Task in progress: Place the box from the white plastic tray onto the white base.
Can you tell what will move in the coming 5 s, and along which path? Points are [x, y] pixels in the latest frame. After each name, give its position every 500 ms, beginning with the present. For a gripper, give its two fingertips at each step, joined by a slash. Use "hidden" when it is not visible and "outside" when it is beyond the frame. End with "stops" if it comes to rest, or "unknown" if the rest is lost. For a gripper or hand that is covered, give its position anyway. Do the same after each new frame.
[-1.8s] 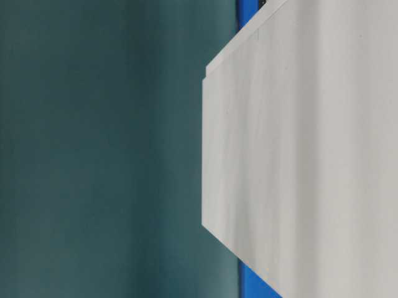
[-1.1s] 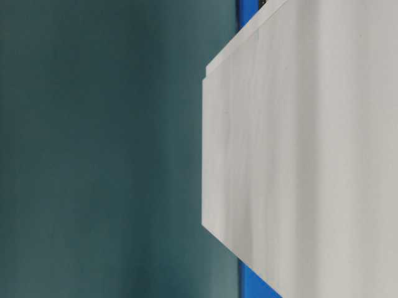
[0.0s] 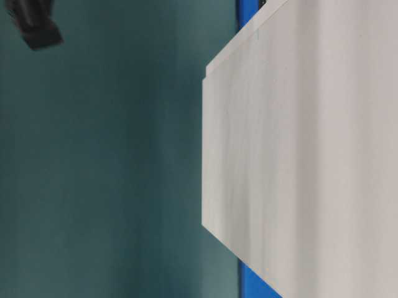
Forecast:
small black Dynamixel box: [282, 14] [282, 14] [282, 14] [238, 16] [194, 19] [159, 40] [159, 73] [176, 76] [187, 84] [197, 87] [202, 86]
black robot gripper: outside [239, 11]/[206, 18] [277, 6]/[243, 20] [237, 6]/[212, 19] [195, 6]/[180, 18] [162, 30]/[153, 40] [161, 70]/[154, 77] [179, 73]/[171, 81] [190, 81]/[181, 88] [200, 83]/[192, 90] [207, 82]/[197, 90]

